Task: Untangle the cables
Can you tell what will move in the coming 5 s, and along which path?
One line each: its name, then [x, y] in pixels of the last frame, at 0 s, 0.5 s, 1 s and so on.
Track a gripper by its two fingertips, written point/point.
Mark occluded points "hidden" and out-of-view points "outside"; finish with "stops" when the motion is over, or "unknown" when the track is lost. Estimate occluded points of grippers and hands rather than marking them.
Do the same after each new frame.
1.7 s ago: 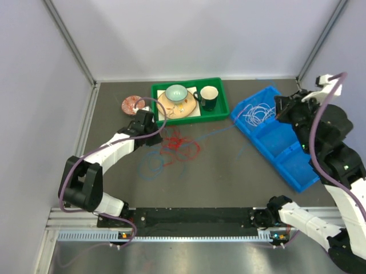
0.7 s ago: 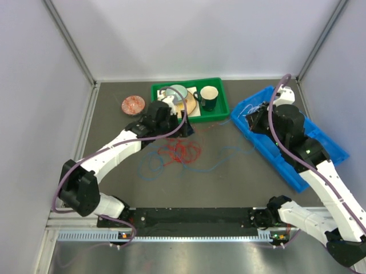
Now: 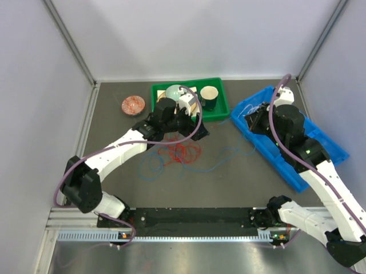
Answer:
red cable: [181, 148] [181, 148] [180, 147] [179, 149] [180, 150] [176, 141] [171, 134] [169, 137] stops
long blue cable: [223, 153] [223, 154] [223, 154] [222, 152] [225, 153] [223, 153] [218, 155] [213, 161] [206, 163] stops
short blue cable: [168, 153] [168, 153] [168, 151] [168, 152] [168, 153] [167, 149] [164, 146] [163, 148] stops
robot's left gripper: [196, 125]/[209, 133] [205, 127]/[215, 136] [190, 122]/[190, 122] [173, 134]/[184, 133] [176, 149]/[191, 152] [181, 146]/[181, 146] [168, 123]/[168, 123] [167, 127]/[167, 127] [165, 130]/[165, 130] stops
robot's right gripper: [247, 116]/[247, 116] [246, 116]/[246, 116] [249, 115]/[249, 115] [256, 102]/[256, 102] [245, 121]/[245, 121] [244, 124]/[244, 124] [230, 141]/[230, 141] [209, 158]/[209, 158] [204, 164]/[212, 162] [207, 168]/[213, 166] [211, 165]/[211, 165]

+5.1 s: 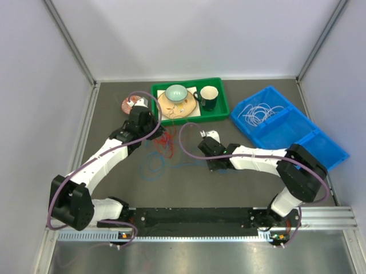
red cable: [168, 139] [164, 138] [163, 143] [162, 146] [163, 149] [163, 150] [163, 150] [163, 150] [163, 151] stops
long blue cable: [208, 164] [220, 147] [241, 121] [253, 98] [254, 94] [250, 96] [244, 99] [238, 102] [243, 114] [266, 115] [319, 79]
robot's left gripper: [164, 130]/[164, 130] [155, 129]/[155, 129] [151, 141]/[158, 137] [153, 139]/[168, 134] [179, 136]/[193, 143] [183, 141]/[194, 150] [199, 130]/[199, 130] [203, 115]/[203, 115] [225, 126]/[227, 127] [213, 124]/[228, 131] [193, 124]/[210, 127]
robot's right gripper: [213, 165]/[213, 165] [243, 129]/[243, 129] [278, 90]/[278, 90] [285, 54]/[285, 54] [275, 56]/[275, 56] [273, 60]/[273, 60] [279, 66]/[279, 66] [270, 80]/[270, 80] [254, 105]/[254, 105] [291, 78]/[291, 78] [329, 48]/[329, 48]

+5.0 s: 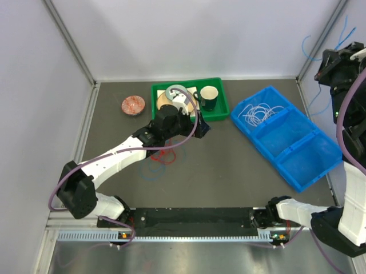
long blue cable: [319, 79] [309, 86] [300, 112] [293, 123] [286, 136] [291, 129] [280, 145] [272, 156] [270, 160] stops
robot's left gripper: [193, 124]/[210, 127] [192, 128]/[209, 132] [191, 134]/[208, 138] [191, 134]/[208, 138] [191, 135]/[207, 139] [191, 135]/[207, 139] [191, 135]/[208, 139] [191, 135]/[207, 139] [191, 137]/[208, 141] [191, 139]/[207, 143] [191, 142]/[207, 146]
robot's right gripper: [327, 49]/[327, 49] [326, 45]/[326, 45] [322, 59]/[322, 59] [312, 73]/[312, 73] [310, 80]/[310, 80] [319, 77]/[319, 77] [303, 91]/[303, 91] [287, 116]/[287, 116] [289, 129]/[289, 129] [290, 131]/[290, 131] [281, 130]/[288, 135]

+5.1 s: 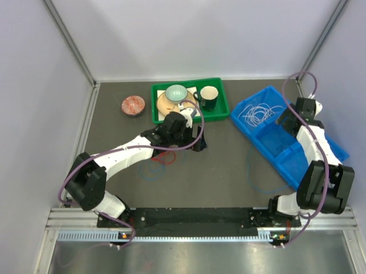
long blue cable: [270, 161] [270, 161] [270, 161] [275, 148] [279, 134] [280, 129] [279, 121] [277, 121] [278, 132] [276, 138] [274, 141]
robot's left gripper: [190, 142]/[207, 146] [186, 141]/[203, 145] [182, 140]/[199, 143] [182, 140]/[199, 144] [180, 140]/[198, 143] [179, 140]/[196, 143] [178, 140]/[196, 143] [178, 140]/[195, 142] [179, 140]/[196, 142] stops
robot's right gripper: [279, 124]/[292, 133] [265, 124]/[283, 132] [244, 162]/[258, 166] [246, 163]/[246, 163] [286, 96]/[286, 96] [294, 77]/[294, 77] [293, 59]/[293, 59] [284, 56]/[284, 56] [285, 94]/[285, 94] [291, 114]/[291, 114] [284, 125]/[284, 125]

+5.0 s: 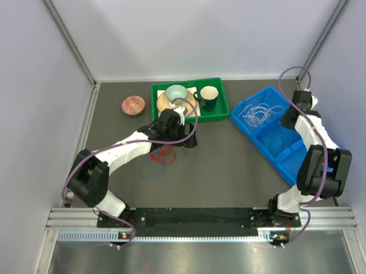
robot's left gripper: [180, 141]/[197, 144] [180, 142]/[197, 144] [179, 140]/[195, 142] [175, 139]/[192, 141] [175, 140]/[192, 141] [175, 140]/[192, 141] [175, 140]/[192, 142] [174, 140]/[191, 141] [174, 140]/[191, 141] [163, 139]/[181, 139] [157, 146]/[168, 145]
robot's right gripper: [284, 125]/[284, 125] [279, 125]/[288, 130] [274, 105]/[284, 110] [257, 149]/[268, 152] [250, 149]/[260, 152] [253, 151]/[253, 151] [270, 131]/[270, 131] [274, 135]/[276, 136] [274, 123]/[286, 128] [255, 114]/[275, 120] [244, 123]/[263, 129]

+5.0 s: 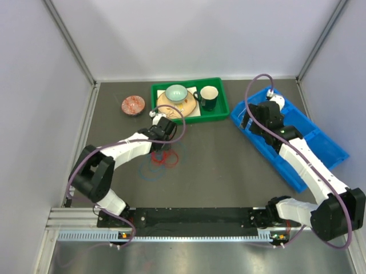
red cable: [164, 154] [163, 148] [162, 148] [159, 154] [159, 154] [182, 132] [210, 136] [212, 135] [223, 139] [235, 134] [264, 113]
short blue cable: [166, 155] [167, 152] [167, 152] [166, 155] [166, 155] [180, 153] [214, 167] [213, 165] [211, 163] [203, 159] [177, 145]
robot's left gripper: [162, 147]/[164, 147] [165, 125]/[165, 125] [156, 128]/[156, 128] [134, 140]/[152, 132] [123, 137]/[140, 127] [125, 140]/[143, 130] [153, 156]/[169, 150] [178, 153]/[192, 153] [188, 151]/[199, 154] [188, 147]/[188, 147] [158, 129]/[158, 129]
robot's right gripper: [243, 123]/[263, 129] [231, 128]/[248, 134] [189, 145]/[205, 145] [156, 149]/[171, 149] [158, 155]/[158, 155] [175, 127]/[175, 127] [206, 123]/[206, 123] [213, 126]/[213, 126] [227, 130]/[227, 130] [233, 130]/[233, 130] [267, 98]/[267, 98]

